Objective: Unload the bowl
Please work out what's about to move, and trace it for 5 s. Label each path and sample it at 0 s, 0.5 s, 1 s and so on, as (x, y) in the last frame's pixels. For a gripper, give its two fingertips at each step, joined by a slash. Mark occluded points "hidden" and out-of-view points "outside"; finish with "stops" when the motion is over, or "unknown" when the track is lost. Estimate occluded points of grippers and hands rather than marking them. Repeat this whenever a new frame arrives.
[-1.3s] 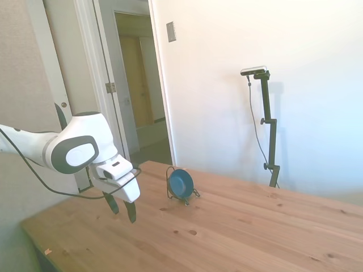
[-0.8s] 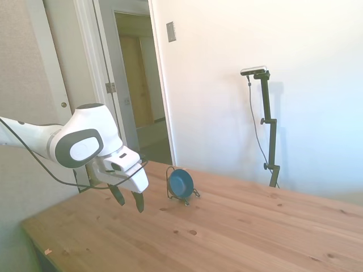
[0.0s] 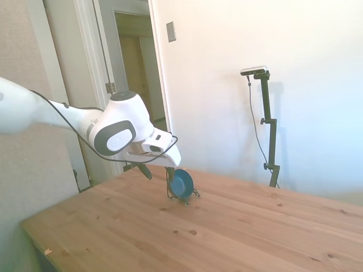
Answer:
blue bowl: (181, 184) (181, 184) (181, 184) (181, 184) (181, 184) (181, 184) (181, 184) (181, 184) (182, 181) (174, 179) (164, 186)
gripper: (171, 181)/(152, 178) (186, 181)/(166, 179) (187, 184)/(167, 184) (186, 186)/(166, 185) (182, 185)/(163, 186) (178, 184)/(159, 185) (174, 186)/(162, 187) (171, 186)/(167, 186) (171, 183)/(171, 183) (165, 177)/(165, 177) (145, 182)/(145, 182)

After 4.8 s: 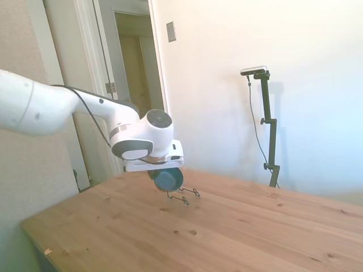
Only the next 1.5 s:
blue bowl: (168, 178) (159, 194) (155, 208) (154, 214)
gripper: (154, 178)/(154, 178) (142, 192)/(142, 192) (140, 202)/(140, 202) (141, 207)/(141, 207)

